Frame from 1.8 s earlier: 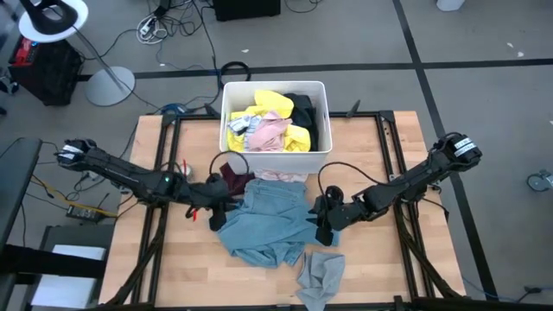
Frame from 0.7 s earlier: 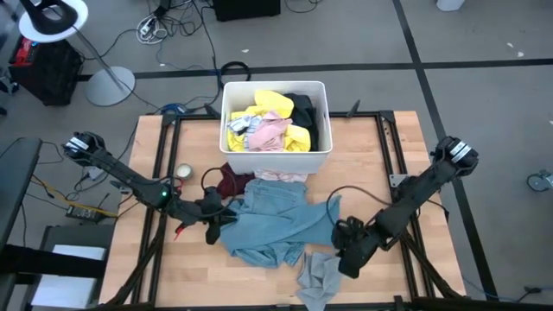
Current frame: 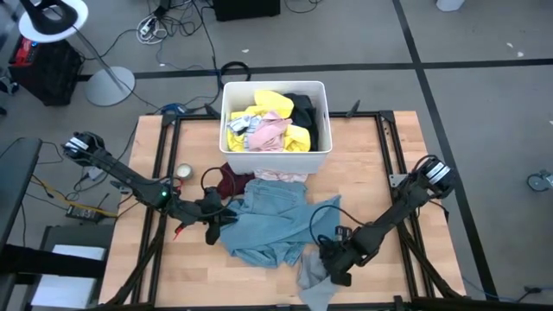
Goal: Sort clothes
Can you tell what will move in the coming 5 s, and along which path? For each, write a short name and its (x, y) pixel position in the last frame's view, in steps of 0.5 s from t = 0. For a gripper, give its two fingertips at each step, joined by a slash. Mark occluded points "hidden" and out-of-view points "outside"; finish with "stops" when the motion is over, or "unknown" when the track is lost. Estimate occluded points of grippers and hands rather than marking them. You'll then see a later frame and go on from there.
gray garment: (319, 281) (346, 242) (318, 187) (290, 132) (280, 113) (282, 118) (283, 123) stops
robot's right gripper: (334, 258)/(334, 257) (344, 215)/(344, 215) (322, 164)/(322, 164) (294, 86)/(294, 86) (284, 104)/(284, 103) (274, 137)/(278, 132) (277, 124)/(282, 117) (288, 124)/(293, 116) (289, 162)/(291, 152) (285, 201)/(285, 189) (272, 216)/(272, 205)

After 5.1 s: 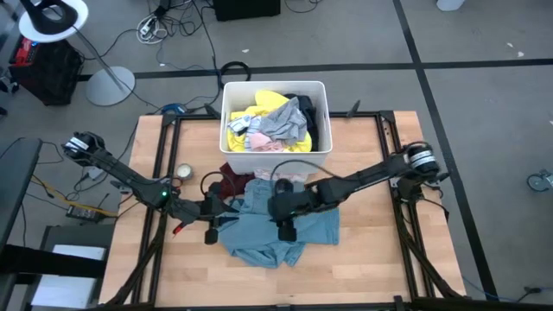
blue jeans: (274, 224) (274, 225) (281, 224) (284, 219) (283, 201) (290, 171) (292, 169) (289, 185) (289, 187) (288, 182) (288, 181)
robot's right gripper: (270, 220)/(270, 210) (264, 230)/(264, 220) (269, 224)/(269, 223) (294, 196)/(295, 195) (296, 147)/(297, 146) (300, 62)/(300, 62) (271, 58)/(271, 57) (265, 116)/(266, 115) (261, 133)/(266, 128) (272, 111)/(279, 104) (307, 134)/(314, 124)

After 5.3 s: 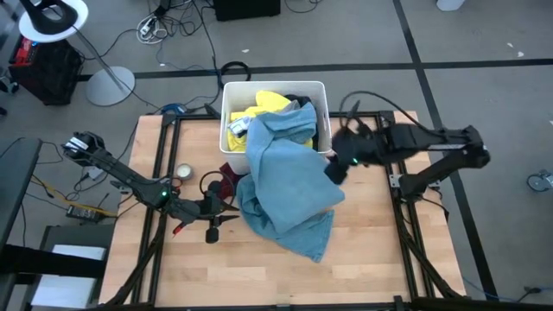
blue jeans: (288, 181) (288, 181) (283, 181) (278, 178) (277, 167) (274, 139) (272, 148) stops
robot's left gripper: (239, 210)/(239, 216) (240, 210)/(240, 216) (240, 210)/(240, 216) (240, 210)/(240, 216) (240, 210)/(240, 216) (240, 210)/(240, 216) (239, 191)/(241, 197) (239, 186)/(241, 191) stops
robot's right gripper: (328, 157)/(335, 147) (342, 190)/(347, 181) (323, 202)/(326, 193) (304, 191)/(304, 190) (302, 124)/(302, 123) (274, 61)/(275, 60) (266, 108)/(266, 107) (266, 130)/(267, 129) (251, 110)/(252, 109) stops

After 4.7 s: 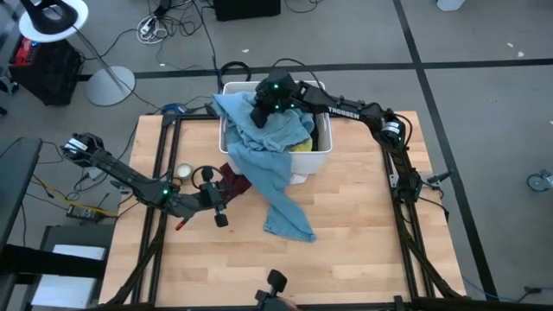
robot's right gripper: (249, 108)/(250, 107) (255, 115)/(256, 113) (263, 111)/(267, 106) (289, 133)/(291, 125) (318, 170)/(321, 161) (305, 209)/(307, 202) (290, 208)/(293, 202) (283, 205)/(283, 205) (287, 202)/(288, 201) (292, 207)/(295, 199) (292, 208)/(295, 199)

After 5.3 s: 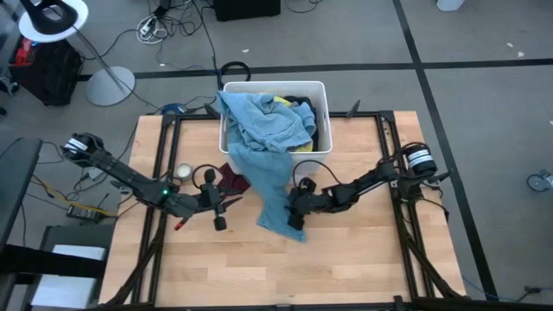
blue jeans: (267, 151) (266, 148) (264, 133) (264, 115) (265, 121) stops
robot's right gripper: (285, 207)/(288, 198) (274, 199)/(274, 199) (268, 138)/(268, 137) (272, 95)/(272, 95) (276, 127)/(276, 127) (278, 120)/(280, 118) (297, 118)/(303, 111) (315, 153)/(319, 145) (295, 190)/(298, 181) (280, 194)/(282, 185) (275, 186)/(277, 178)

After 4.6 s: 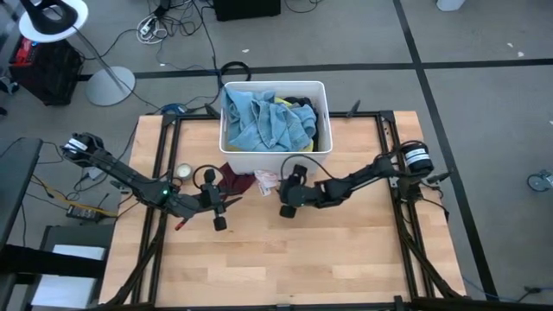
pale pink garment: (280, 178) (280, 178) (279, 178) (278, 179) (283, 179) (290, 179) (295, 120) stops
robot's right gripper: (277, 190)/(279, 182) (275, 185)/(277, 177) (278, 186)/(280, 178) (280, 184)/(282, 179) (283, 176)/(283, 176) (296, 147)/(296, 147) (303, 76)/(303, 76) (289, 116)/(289, 115) (282, 131)/(287, 126) (297, 115)/(302, 108) (339, 135)/(344, 127)

